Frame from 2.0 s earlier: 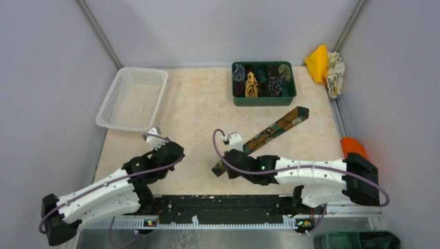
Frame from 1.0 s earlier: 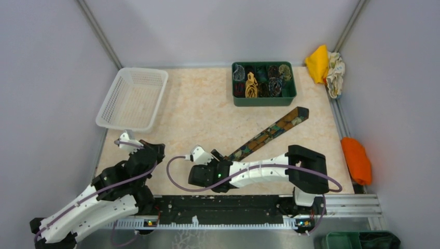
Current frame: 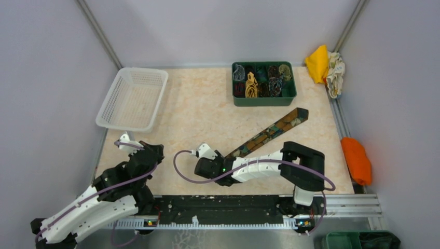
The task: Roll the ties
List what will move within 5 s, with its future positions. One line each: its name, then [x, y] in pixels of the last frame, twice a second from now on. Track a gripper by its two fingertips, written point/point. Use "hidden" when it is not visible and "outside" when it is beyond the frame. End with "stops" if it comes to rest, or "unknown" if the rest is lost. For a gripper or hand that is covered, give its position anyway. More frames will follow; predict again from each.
brown and green patterned tie: [263, 140] [259, 138] [245, 139] [245, 140] [246, 139] [248, 138] stops
robot's left gripper: [162, 145]/[162, 145] [160, 141]/[160, 141] [162, 130]/[162, 130] [170, 126]/[170, 126] [174, 125]/[174, 125] [183, 127]/[183, 127] [190, 127]/[190, 127] [203, 124]/[203, 124] [214, 130]/[214, 130] [215, 138]/[215, 138] [215, 138]/[215, 138]
robot's right gripper: [216, 171]/[223, 164] [207, 164]/[210, 162] [197, 158]/[199, 157] [204, 157]/[206, 156] [210, 155]/[212, 154] [216, 153]/[221, 152] [221, 150]/[227, 149] [220, 152]/[226, 150] [222, 165]/[222, 165] [213, 156]/[214, 156] [217, 160]/[217, 160]

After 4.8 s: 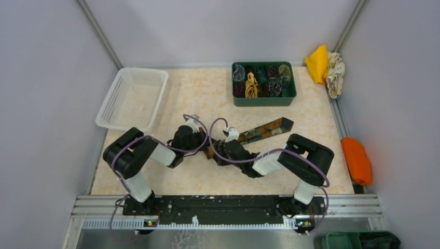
brown and green patterned tie: [250, 137] [250, 137] [250, 137] [250, 136] [251, 136] [239, 139] [235, 141] [237, 142] stops
robot's left gripper: [216, 141]/[216, 141] [189, 122]/[189, 122] [155, 122]/[155, 122] [153, 126]/[153, 126] [155, 126]/[155, 126] [155, 124]/[155, 124] [164, 120]/[164, 120] [180, 117]/[180, 117] [195, 118]/[195, 118] [203, 125]/[203, 125] [190, 129]/[190, 129]
robot's right gripper: [213, 156]/[213, 156] [222, 158]/[225, 157] [198, 158]/[213, 146] [204, 154]/[218, 143] [211, 149]/[219, 144] [198, 147]/[204, 145] [202, 151]/[206, 151] [213, 148]/[216, 149] [217, 147]/[225, 148] [223, 145]/[232, 145] [221, 145]/[232, 142]

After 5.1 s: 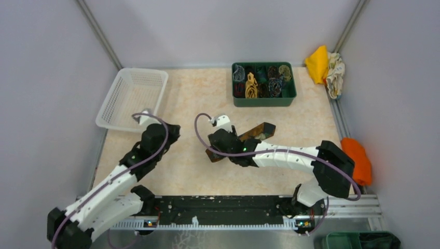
brown and green patterned tie: [241, 142] [241, 142] [241, 142] [245, 140] [240, 141] [225, 147] [219, 152] [216, 156] stops
robot's left gripper: [178, 125]/[178, 125] [145, 130]/[145, 130] [144, 130]/[144, 130] [146, 129]/[146, 129] [144, 129]/[144, 129] [142, 127]/[142, 127] [153, 122]/[153, 122] [167, 118]/[167, 118] [177, 118]/[177, 118] [188, 125]/[188, 125] [196, 134]/[196, 134]
robot's right gripper: [216, 146]/[228, 141] [201, 157]/[213, 146] [207, 156]/[218, 146] [216, 149]/[225, 143] [215, 148]/[219, 145] [191, 152]/[196, 150] [200, 156]/[204, 157] [202, 155]/[205, 157] [210, 151]/[215, 154] [213, 150]/[222, 149] [216, 152]/[225, 150]

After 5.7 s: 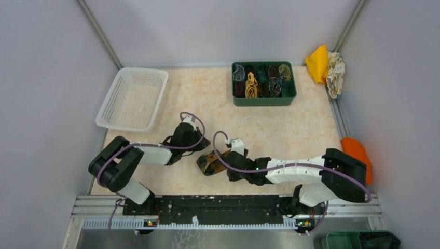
brown and green patterned tie: [220, 160] [220, 160] [220, 160] [220, 160] [220, 159] [222, 157] [225, 154] [217, 155] [200, 158] [206, 154] [213, 148]
robot's left gripper: [210, 142]/[210, 142] [212, 153]/[212, 153] [215, 151]/[215, 151] [192, 134]/[192, 134] [151, 132]/[151, 132] [149, 135]/[149, 135] [149, 135]/[149, 135] [146, 132]/[146, 132] [152, 126]/[152, 126] [168, 119]/[168, 119] [179, 116]/[179, 116]
robot's right gripper: [227, 173]/[228, 173] [213, 174]/[214, 174] [212, 171]/[213, 170] [227, 166]/[229, 165] [196, 170]/[209, 159] [204, 166]/[216, 155] [214, 158]/[221, 153] [199, 158]/[205, 154] [188, 159]/[193, 157] [201, 152]/[203, 153] [212, 143]/[213, 145]

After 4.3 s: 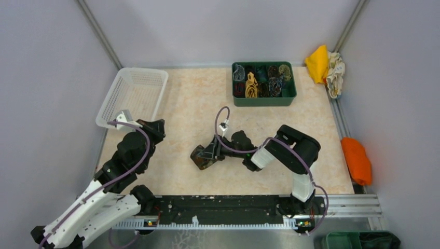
brown and green patterned tie: [204, 156] [211, 150] [214, 148] [200, 158] [202, 157] [202, 156] stops
robot's left gripper: [163, 120]/[163, 120] [177, 116]/[177, 116] [181, 114]/[181, 114] [177, 114]/[177, 114] [180, 116]/[180, 116] [188, 117]/[188, 117] [193, 130]/[193, 130] [202, 133]/[202, 133] [202, 138]/[202, 138] [198, 142]/[198, 142] [191, 144]/[191, 144]
robot's right gripper: [198, 154]/[201, 155] [209, 145]/[211, 147] [211, 144]/[212, 147] [196, 153]/[198, 155] [203, 150]/[206, 153] [204, 150]/[210, 152] [209, 148]/[220, 148] [215, 169]/[225, 166] [205, 175]/[208, 174] [213, 157]/[216, 156] [220, 160]/[229, 158]

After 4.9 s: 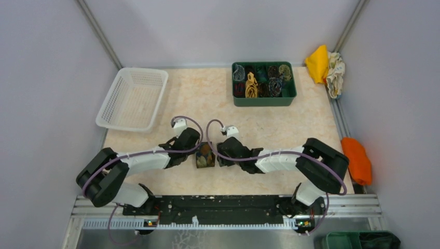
robot's left gripper: [192, 144]/[192, 144] [197, 136]/[197, 136] [199, 147]/[199, 147] [195, 153]/[195, 153] [193, 153]/[193, 153] [184, 155]/[184, 155] [182, 149]/[182, 149] [189, 142]/[189, 142] [193, 142]/[193, 142] [197, 141]/[197, 141] [186, 129]/[186, 129]
robot's right gripper: [218, 158]/[227, 155] [214, 164]/[226, 162] [207, 166]/[216, 166] [201, 163]/[211, 164] [199, 160]/[205, 160] [200, 160]/[203, 160] [199, 160]/[203, 159] [197, 160]/[204, 158] [194, 160]/[201, 158] [196, 160]/[197, 159] [200, 156]/[201, 156]

